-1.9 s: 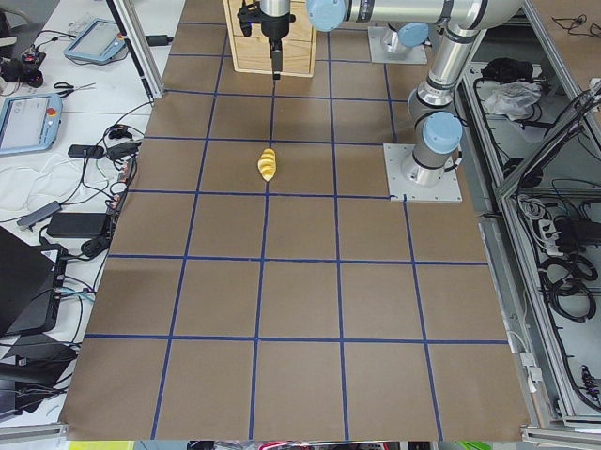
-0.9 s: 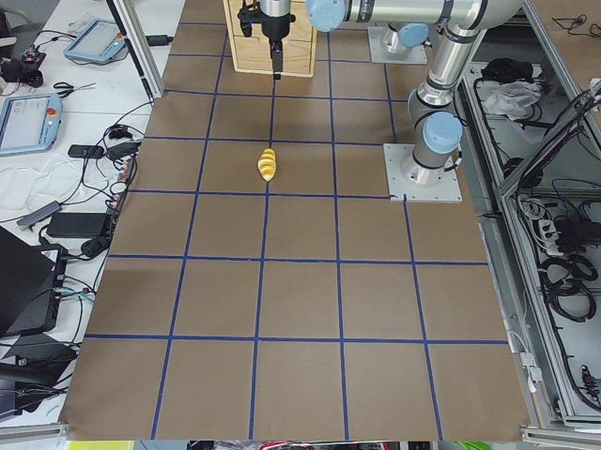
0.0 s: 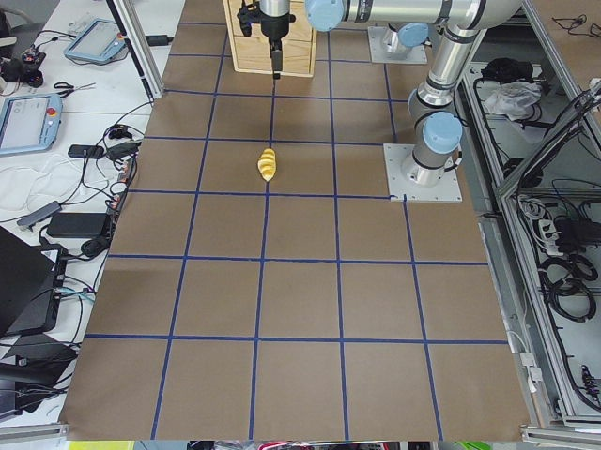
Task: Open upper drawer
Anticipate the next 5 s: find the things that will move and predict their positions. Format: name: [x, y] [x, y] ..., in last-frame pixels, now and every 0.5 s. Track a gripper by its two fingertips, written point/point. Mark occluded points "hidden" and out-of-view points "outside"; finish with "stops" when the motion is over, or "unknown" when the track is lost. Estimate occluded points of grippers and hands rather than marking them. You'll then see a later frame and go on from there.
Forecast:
black robot gripper: [276, 79]/[277, 70] [273, 66]/[276, 58] [270, 54]/[275, 47] [267, 45]/[272, 40] [265, 38]/[270, 34] [266, 38]/[270, 33] [268, 38]/[271, 33] [269, 39]/[272, 33] [270, 41]/[272, 35] [270, 43]/[272, 37] [268, 44]/[269, 39]

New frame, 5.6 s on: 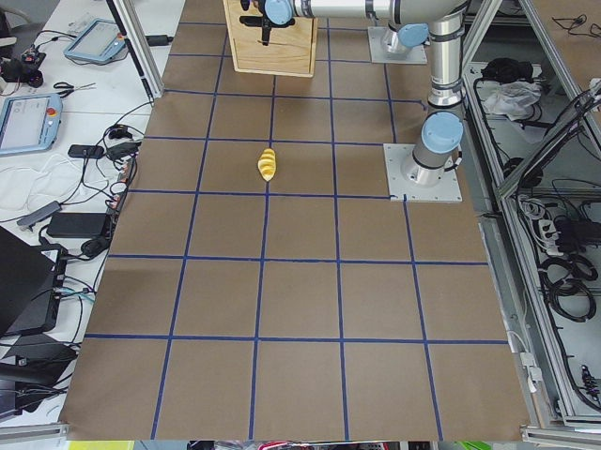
wooden drawer with black handle: [269, 21] [269, 21] [268, 23] [268, 25] [268, 26] [267, 28] [267, 32] [267, 35] [266, 38] stops
black robot gripper: [265, 45]/[266, 42] [264, 46]/[265, 43] [262, 48]/[262, 45] [259, 50]/[260, 47] [257, 52]/[258, 49] [255, 55]/[256, 52] [252, 60]/[252, 57] [249, 64]/[249, 60] [246, 66]/[246, 62] [244, 68]/[243, 64] [243, 70]/[242, 65]

